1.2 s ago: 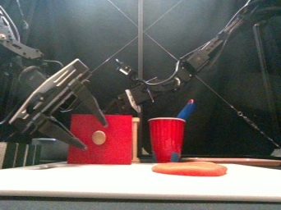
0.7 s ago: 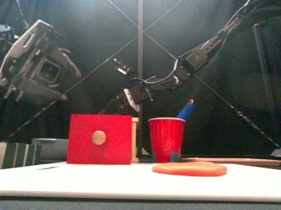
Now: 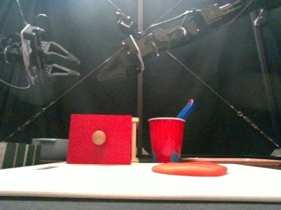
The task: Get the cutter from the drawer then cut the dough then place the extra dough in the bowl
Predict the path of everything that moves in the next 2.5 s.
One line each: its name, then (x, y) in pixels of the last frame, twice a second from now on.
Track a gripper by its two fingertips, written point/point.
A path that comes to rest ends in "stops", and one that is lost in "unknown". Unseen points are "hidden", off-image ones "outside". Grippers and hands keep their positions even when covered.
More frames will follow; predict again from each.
left gripper: (79, 63)/(79, 74) (76, 62)/(78, 70) (67, 55)/(72, 64) (64, 57)/(69, 67) (63, 60)/(68, 70) (61, 63)/(66, 73)
right gripper: (98, 77)/(100, 80) (109, 88)/(113, 91) (102, 107)/(110, 113) (103, 123)/(110, 128) (101, 117)/(108, 121) (100, 107)/(104, 110)

